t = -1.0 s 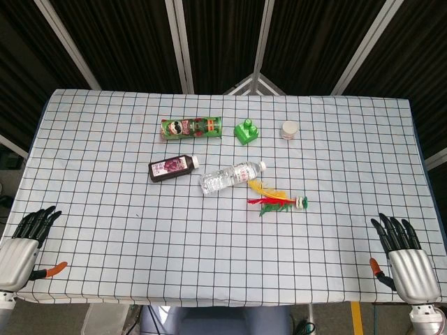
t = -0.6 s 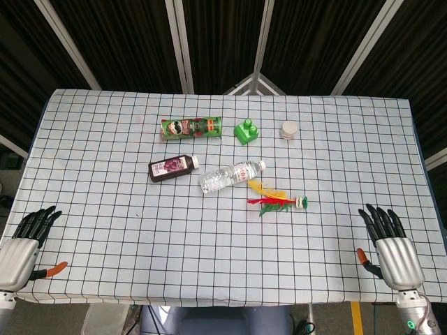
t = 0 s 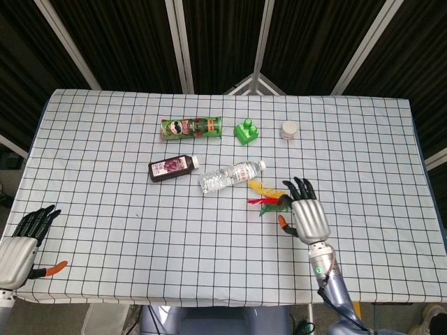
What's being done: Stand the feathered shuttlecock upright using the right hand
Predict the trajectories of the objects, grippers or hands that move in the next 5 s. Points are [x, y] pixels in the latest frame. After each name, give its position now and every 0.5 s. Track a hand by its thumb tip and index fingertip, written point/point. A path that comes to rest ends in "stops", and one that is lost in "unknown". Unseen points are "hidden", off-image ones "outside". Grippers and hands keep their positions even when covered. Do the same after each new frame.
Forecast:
colorful feathered shuttlecock: [278, 200] [278, 200] [278, 200] [278, 200] [278, 200] [278, 200] [277, 200] [284, 192] [322, 188] [330, 189] [311, 189]
right robot hand: [280, 216]/[279, 204] [253, 210]/[252, 202] [245, 206]/[245, 199] [245, 204]/[246, 202] [243, 202]/[244, 200] [244, 205]/[244, 200] [249, 204]/[249, 202] [271, 190]/[271, 188] [319, 185]/[320, 183] [335, 187]/[336, 186] [323, 185]/[324, 184]

